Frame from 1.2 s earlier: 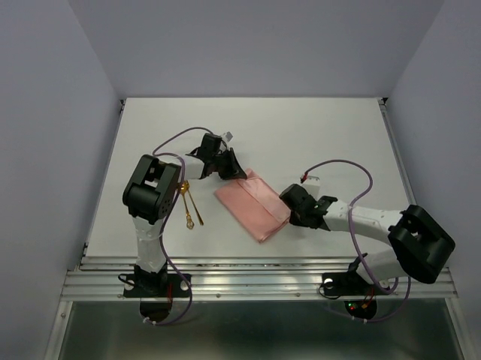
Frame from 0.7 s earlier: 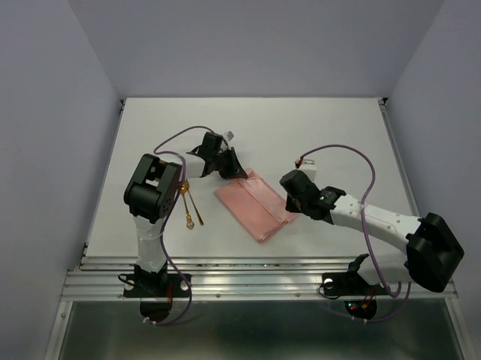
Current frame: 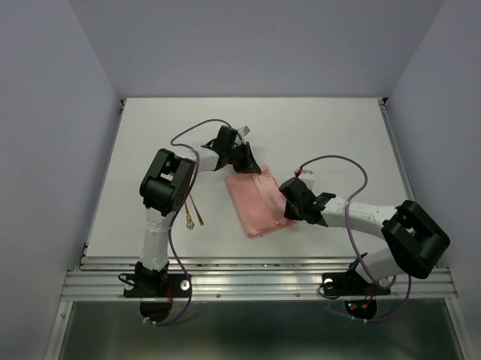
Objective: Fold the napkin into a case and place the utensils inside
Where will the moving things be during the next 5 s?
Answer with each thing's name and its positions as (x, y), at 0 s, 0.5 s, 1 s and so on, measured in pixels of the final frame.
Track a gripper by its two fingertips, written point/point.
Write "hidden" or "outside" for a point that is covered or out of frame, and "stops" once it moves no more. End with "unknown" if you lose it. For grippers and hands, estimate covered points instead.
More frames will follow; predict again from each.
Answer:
robot's left gripper: (260, 171)/(260, 171) (263, 171)/(263, 171) (259, 167)/(263, 166) (236, 166)/(244, 165) (224, 181)/(231, 179) (229, 177)/(230, 177) (239, 176)/(240, 176) (237, 176)/(240, 176) (235, 175)/(241, 175) (237, 174)/(238, 174) (239, 172)/(239, 172)
robot's right gripper: (288, 211)/(289, 211) (278, 218)/(279, 218) (277, 220)/(278, 220) (271, 223)/(272, 223) (269, 222)/(271, 223) (282, 183)/(284, 184) (282, 177)/(283, 177) (276, 174)/(277, 175) (270, 173)/(272, 174) stops

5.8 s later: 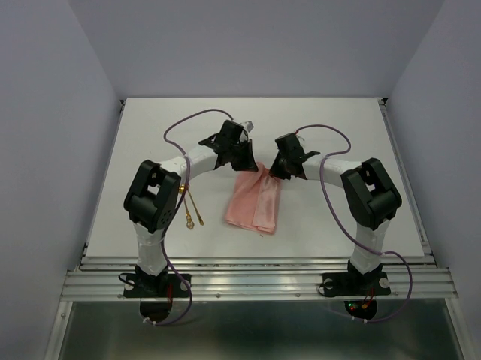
robot's left gripper: (257, 170)/(257, 170) (266, 173)/(266, 173) (246, 172)/(257, 169) (232, 182)/(242, 179) (235, 184)/(244, 182) (240, 184)/(248, 183) (246, 183)/(253, 183) (239, 178)/(248, 176) (242, 181)/(255, 179) (250, 181)/(251, 181) (252, 183)/(252, 183)
robot's right gripper: (271, 173)/(272, 173) (271, 173)/(272, 173) (271, 173)/(272, 173) (272, 175)/(273, 175) (284, 186)/(286, 188) (290, 185)/(291, 185) (286, 186)/(286, 187) stops

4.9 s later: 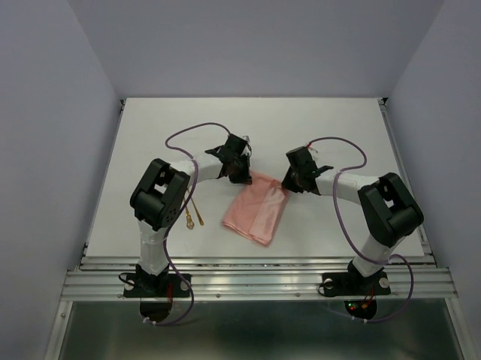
robot's left gripper: (251, 183)/(251, 183) (260, 181)/(260, 181) (261, 176)/(261, 176) (259, 181)/(259, 181) (255, 179)/(263, 180) (248, 180)/(263, 181) (249, 181)/(259, 182) (252, 183)/(260, 183) (256, 184)/(256, 184) (262, 182)/(262, 182) (260, 185)/(268, 186)
robot's right gripper: (284, 185)/(284, 185) (282, 183)/(282, 184) (282, 184)/(282, 184) (288, 182)/(292, 184) (288, 183)/(303, 186) (294, 188)/(296, 188) (289, 191)/(289, 191) (286, 193)/(286, 193) (285, 192)/(285, 192) stops

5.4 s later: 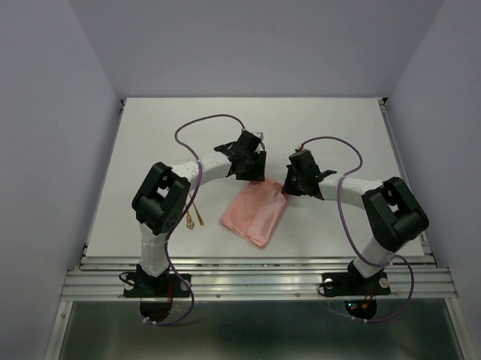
robot's left gripper: (252, 179)/(264, 180) (253, 178)/(260, 178) (249, 176)/(263, 177) (247, 176)/(257, 177) (255, 180)/(257, 180) (259, 180)/(259, 180) (269, 177)/(269, 177) (270, 181)/(270, 181) (268, 184)/(268, 184) (249, 172)/(261, 172) (259, 195)/(261, 195)

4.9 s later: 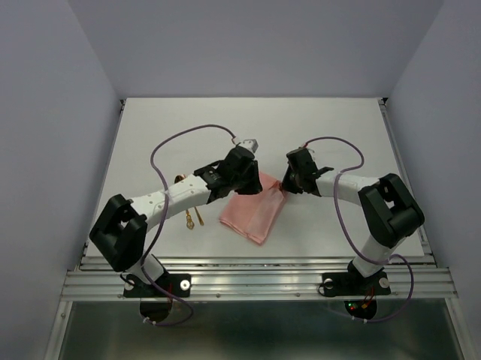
robot's left gripper: (258, 187)/(261, 187) (264, 208)/(266, 208) (263, 209)/(264, 209) (255, 204)/(264, 205) (223, 201)/(237, 200) (233, 205)/(233, 205) (244, 198)/(244, 198) (241, 200)/(252, 201) (240, 183)/(253, 182) (249, 183)/(252, 182) (254, 182)/(254, 182)
robot's right gripper: (282, 186)/(283, 186) (287, 188)/(288, 188) (281, 179)/(282, 179) (277, 179)/(278, 179) stops

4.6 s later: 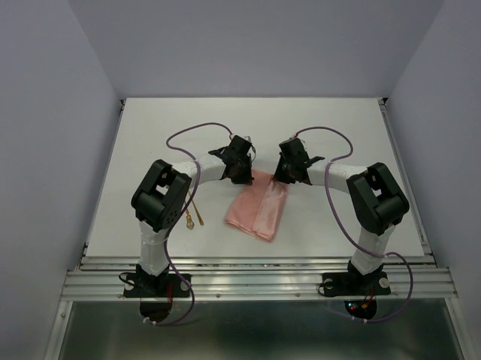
robot's left gripper: (251, 183)/(251, 183) (257, 180)/(257, 180) (269, 178)/(269, 178) (264, 180)/(264, 180) (248, 182)/(258, 181) (241, 203)/(248, 203) (248, 206)/(248, 206) (251, 198)/(251, 198) (254, 194)/(254, 194) (238, 184)/(246, 183) (240, 174)/(247, 172)
robot's right gripper: (275, 178)/(275, 178) (274, 177)/(275, 178) (273, 176)/(274, 177) (277, 177)/(280, 178) (272, 208)/(274, 209) (272, 209)/(273, 210) (264, 202)/(265, 202) (260, 196)/(260, 197) (258, 194)/(258, 194) (269, 194)/(272, 195) (280, 170)/(282, 171)

